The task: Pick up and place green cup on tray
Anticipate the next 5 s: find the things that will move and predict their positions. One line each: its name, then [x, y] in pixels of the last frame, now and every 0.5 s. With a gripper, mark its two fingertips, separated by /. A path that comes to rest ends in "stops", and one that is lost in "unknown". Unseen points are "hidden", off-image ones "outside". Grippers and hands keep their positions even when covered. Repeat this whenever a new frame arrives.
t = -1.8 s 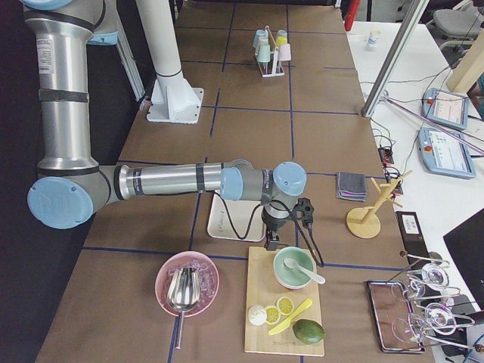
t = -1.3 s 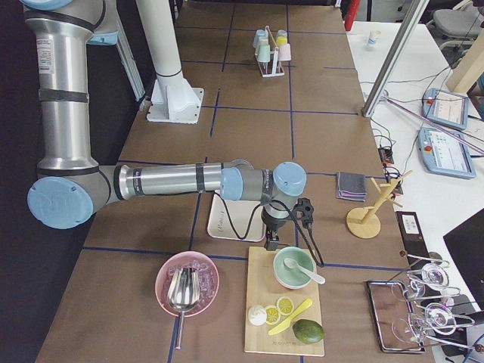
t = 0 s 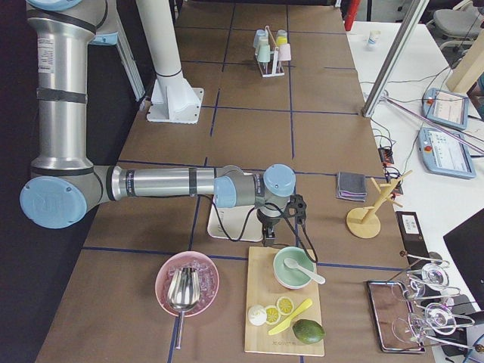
cream rectangular tray: [239, 206] [239, 206] [239, 206] [239, 206] [239, 206] [239, 205] [239, 204] [240, 201] [249, 168] [258, 135] [260, 116]
robot's right gripper: [263, 218]/[265, 242] [253, 214]/[254, 237] [241, 223]/[240, 245] [239, 223]/[237, 242] [238, 225]/[236, 243] [237, 230]/[235, 241] [234, 237]/[234, 239] [236, 231]/[236, 231] [250, 202]/[250, 203] [260, 166]/[260, 167] [260, 141]/[260, 141]

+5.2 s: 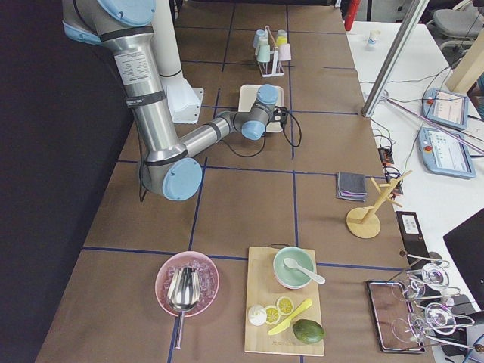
robot's left gripper: outside outside outside outside outside outside [279, 2]/[270, 7] [285, 11]/[273, 17] [282, 22]/[269, 30] [277, 32]/[262, 40] [271, 37]/[257, 41]
robot's right gripper: [259, 133]/[259, 133] [255, 125]/[255, 126] [252, 125]/[252, 126] [251, 125]/[251, 127] [255, 117]/[254, 129] [264, 123]/[262, 140] [263, 146]/[262, 164] [263, 154]/[263, 173] [265, 156]/[264, 175] [266, 160]/[265, 179] [266, 169]/[266, 189]

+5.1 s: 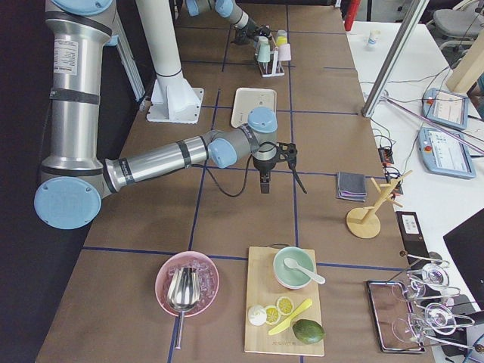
robot's left gripper: [270, 38]/[257, 41] [263, 43]/[253, 40] [262, 50]/[253, 46] [263, 54]/[254, 48] [264, 54]/[255, 49] [264, 57]/[256, 51] [266, 58]/[258, 51] [269, 56]/[261, 51] stops
robot's right gripper: [266, 171]/[266, 191] [264, 177]/[263, 198] [263, 183]/[261, 204] [263, 187]/[260, 208] stops

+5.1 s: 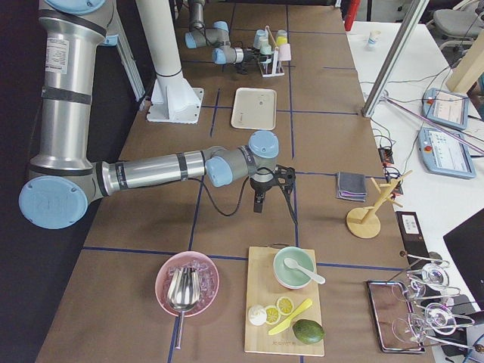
pale green cup: [265, 53] [265, 47] [265, 40] [265, 34] [263, 39] [261, 46] [260, 55] [261, 68] [263, 78] [264, 86] [264, 92]
robot's left gripper: [270, 55]/[262, 50] [270, 53]/[264, 49] [269, 42]/[263, 39] [269, 33]/[262, 32] [265, 34]/[258, 38] [264, 39]/[255, 48] [264, 49]/[256, 60] [265, 65]/[258, 74] [266, 73]/[260, 81] [267, 82]/[261, 90] [268, 90]/[262, 97]
robot's right gripper: [262, 189]/[259, 210] [262, 189]/[259, 210] [262, 189]/[259, 210] [263, 188]/[260, 209] [264, 187]/[261, 208] [265, 186]/[262, 207] [265, 186]/[262, 207] [265, 185]/[262, 207] [265, 185]/[262, 207] [271, 188]/[267, 210] [272, 190]/[269, 213]

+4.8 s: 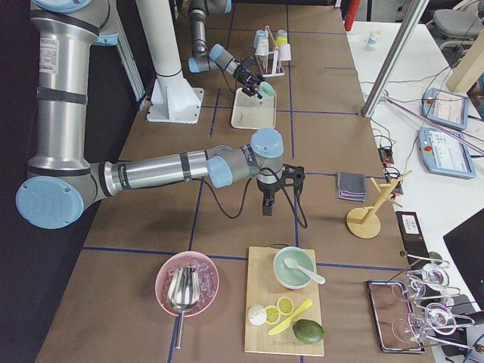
pale green cup: [265, 91] [262, 94] [259, 97] [257, 99] stops
robot's left gripper: [268, 89]/[262, 96] [267, 90]/[260, 98] [264, 93]/[257, 101] [261, 96]/[254, 104] [260, 97]/[252, 105] [260, 92]/[250, 101] [261, 77]/[250, 86] [274, 62]/[264, 73] [291, 51]/[283, 64] [301, 43]/[295, 54] [301, 28]/[298, 38]

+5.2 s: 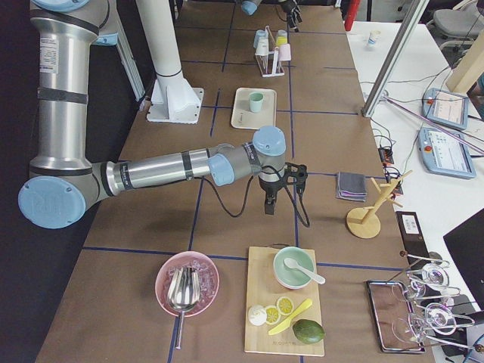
robot's left gripper: [298, 20]/[296, 29] [287, 7]/[288, 13] outside outside outside stops
robot's right gripper: [275, 189]/[271, 211] [274, 191]/[272, 213] [272, 199]/[271, 222] [269, 206]/[268, 231] [257, 218]/[257, 244] [254, 225]/[253, 252] [253, 230]/[251, 257] [252, 231]/[250, 258] stops

